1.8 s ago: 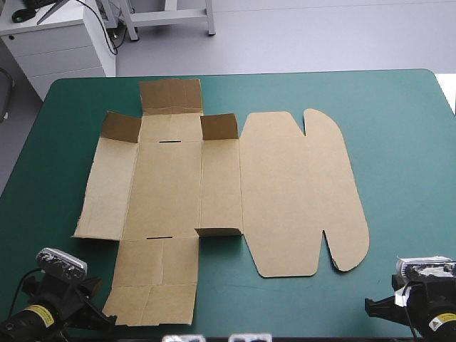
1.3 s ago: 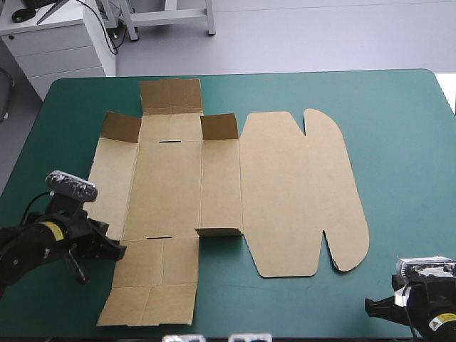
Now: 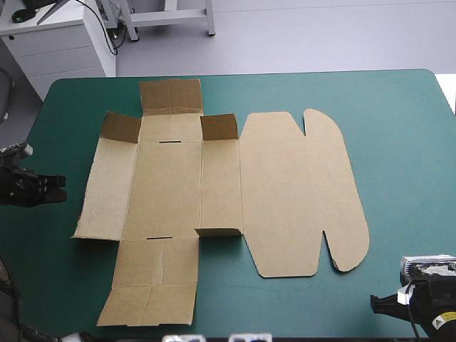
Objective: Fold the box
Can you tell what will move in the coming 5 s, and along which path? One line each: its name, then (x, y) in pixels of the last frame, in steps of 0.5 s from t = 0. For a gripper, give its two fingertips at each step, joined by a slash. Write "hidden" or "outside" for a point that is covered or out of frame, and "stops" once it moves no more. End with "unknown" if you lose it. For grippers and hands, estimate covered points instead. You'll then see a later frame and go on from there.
brown cardboard box: (219, 198) (219, 198) (219, 198) (219, 198) (219, 198) (219, 198) (219, 198) (219, 198) (217, 198) (217, 193) (237, 187)
left gripper: (66, 195)/(63, 199) (82, 194)/(75, 201) (97, 192)/(87, 201) (100, 191)/(90, 201) (100, 191)/(90, 200) (102, 191)/(93, 200) (118, 196)/(107, 205) (126, 203)/(117, 209) (118, 206)/(113, 208) (115, 186)/(111, 187) (135, 140)/(133, 138)

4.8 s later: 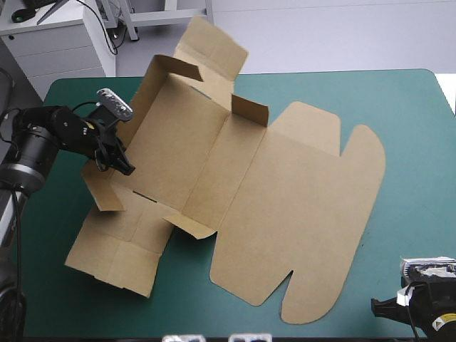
brown cardboard box: (225, 181) (253, 204) (243, 227) (250, 237) (245, 243) (243, 241) (243, 241) (252, 238) stops
left gripper: (119, 148)/(116, 147) (170, 126)/(168, 123) (205, 129)/(205, 126) (226, 140)/(225, 137) (219, 153)/(218, 150) (223, 156)/(222, 152) (221, 152)/(221, 148) (225, 145)/(225, 142) (234, 149)/(233, 146) stops
right gripper: (402, 280)/(405, 276) (402, 280)/(406, 276) (405, 274)/(408, 271) (408, 251)/(412, 247) (390, 206)/(393, 201) (378, 158)/(381, 154) (360, 149)/(362, 145) (346, 169)/(347, 165) (339, 204)/(341, 198) (338, 206)/(348, 198) (330, 202)/(347, 190)

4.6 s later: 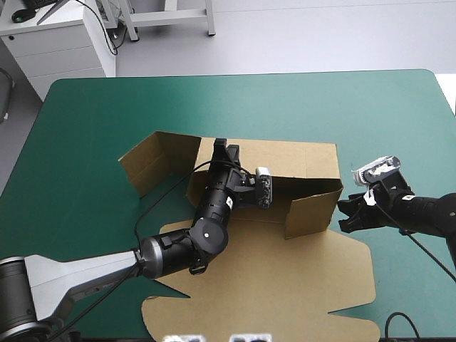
brown cardboard box: (251, 239) (251, 238) (258, 234) (268, 229) (268, 228) (268, 228) (269, 228) (268, 230) (262, 232) (256, 232) (254, 230)
left gripper: (235, 149)/(234, 145) (234, 147)/(234, 144) (232, 145)/(230, 142) (230, 145)/(228, 141) (234, 150)/(233, 142) (244, 164)/(245, 151) (256, 168)/(254, 156) (206, 129)/(205, 127) (93, 97)/(98, 99) (52, 112)/(57, 114) (56, 127)/(61, 129)
right gripper: (338, 205)/(350, 197) (328, 201)/(346, 188) (327, 177)/(344, 171) (319, 164)/(330, 160) (318, 162)/(326, 158) (318, 161)/(325, 158) (318, 161)/(325, 158) (320, 162)/(326, 159) (323, 162)/(329, 159) (318, 158)/(324, 157) (310, 151)/(320, 151)

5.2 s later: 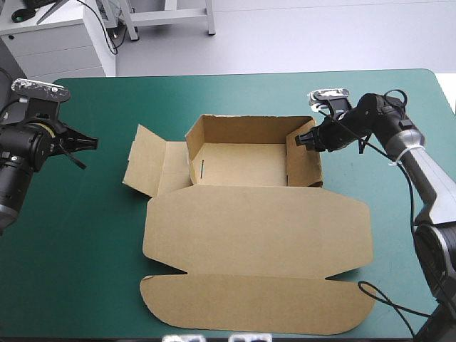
brown cardboard box: (252, 227) (252, 227) (253, 227) (264, 222) (274, 191) (271, 169) (265, 165) (262, 165) (256, 163) (249, 165) (242, 170)
left gripper: (60, 131)/(64, 133) (62, 133)/(66, 135) (62, 137)/(66, 139) (60, 138)/(64, 140) (59, 139)/(62, 141) (106, 124)/(104, 127) (130, 105)/(129, 109) (144, 105)/(143, 109) (150, 116)/(149, 120) (158, 121)/(153, 127) (166, 129)/(155, 136)
right gripper: (308, 148)/(320, 148) (310, 142)/(326, 141) (303, 157)/(319, 155) (311, 153)/(318, 151) (337, 125)/(344, 124) (360, 107)/(367, 105) (353, 103)/(359, 101) (333, 98)/(339, 96) (322, 95)/(328, 93) (311, 96)/(318, 94) (302, 99)/(309, 98)

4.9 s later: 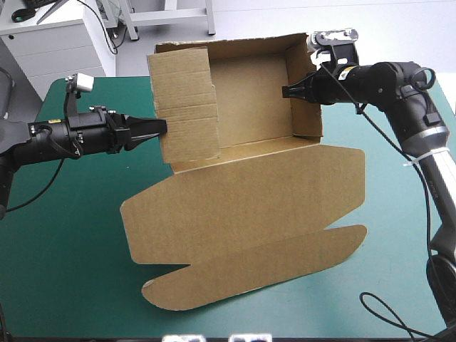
brown cardboard box: (243, 168) (239, 182) (219, 199) (212, 199) (209, 207) (212, 223) (216, 238) (214, 245) stops
left gripper: (167, 126)/(156, 133) (161, 144)/(150, 150) (146, 149)/(135, 155) (131, 148)/(124, 151) (131, 153)/(125, 155) (142, 166)/(136, 167) (153, 180)/(147, 179) (157, 186)/(151, 185) (159, 187)/(152, 187) (162, 192)/(149, 189) (168, 192)/(142, 187)
right gripper: (305, 98)/(311, 96) (289, 108)/(295, 107) (268, 120)/(274, 118) (264, 122)/(271, 120) (264, 132)/(270, 131) (269, 152)/(275, 150) (274, 171)/(280, 169) (273, 178)/(279, 177) (271, 179)/(279, 178) (265, 181)/(283, 178) (266, 172)/(290, 168)

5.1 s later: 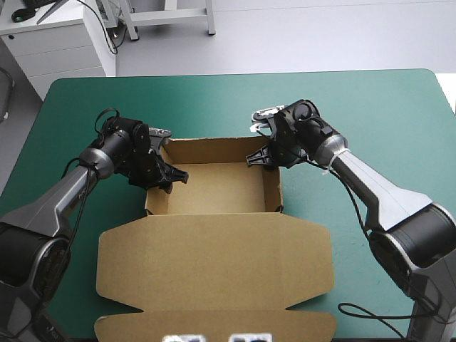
brown cardboard box: (215, 244) (215, 244) (215, 244) (215, 244) (215, 244) (222, 246) (267, 230) (328, 207) (395, 209) (404, 212) (406, 212)
left gripper: (170, 192)/(141, 187) (163, 153)/(138, 151) (113, 146)/(101, 143) (81, 203)/(77, 198) (94, 280)/(89, 275) stops
right gripper: (267, 169)/(291, 165) (265, 147)/(289, 144) (266, 151)/(289, 149) (266, 169)/(288, 164) (263, 178)/(284, 174) (269, 177)/(280, 175) (324, 166)/(330, 165) (397, 152)/(403, 152) outside outside outside

